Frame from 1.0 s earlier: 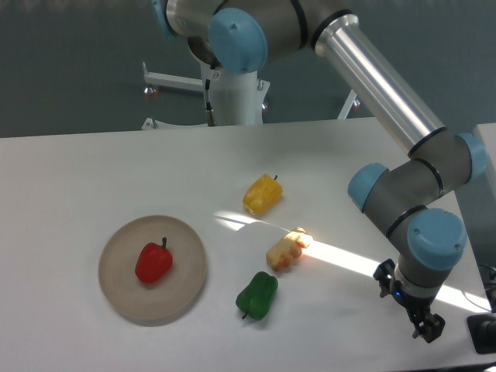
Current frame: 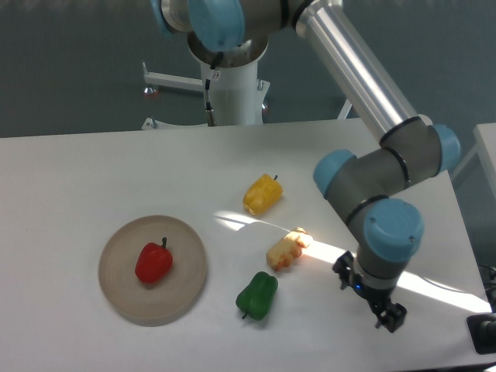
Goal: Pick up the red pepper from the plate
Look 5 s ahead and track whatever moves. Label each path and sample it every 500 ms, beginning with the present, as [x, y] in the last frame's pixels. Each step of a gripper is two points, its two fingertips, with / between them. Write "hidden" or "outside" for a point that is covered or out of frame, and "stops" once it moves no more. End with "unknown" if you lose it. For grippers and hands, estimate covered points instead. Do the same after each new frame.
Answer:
gripper: [385, 327]/[352, 291] [324, 293]/[288, 263] [246, 253]/[208, 228] [203, 257]/[164, 239] [180, 266]/[143, 248] [169, 267]/[133, 248] [171, 266]/[136, 247] [174, 268]/[139, 249] [174, 268]/[141, 250] [170, 267]/[145, 254] [167, 267]/[146, 256]

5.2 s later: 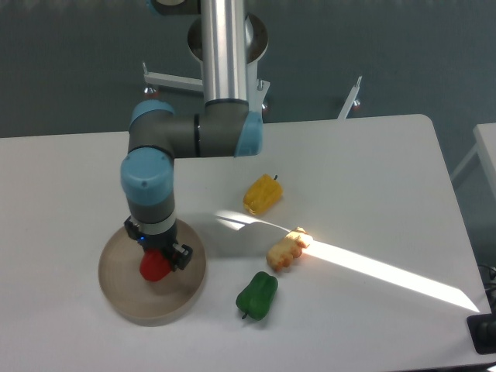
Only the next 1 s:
red pepper: [157, 261] [204, 253] [251, 245]
gripper: [168, 266]/[148, 254] [219, 255]/[200, 240] [281, 248]/[261, 232]

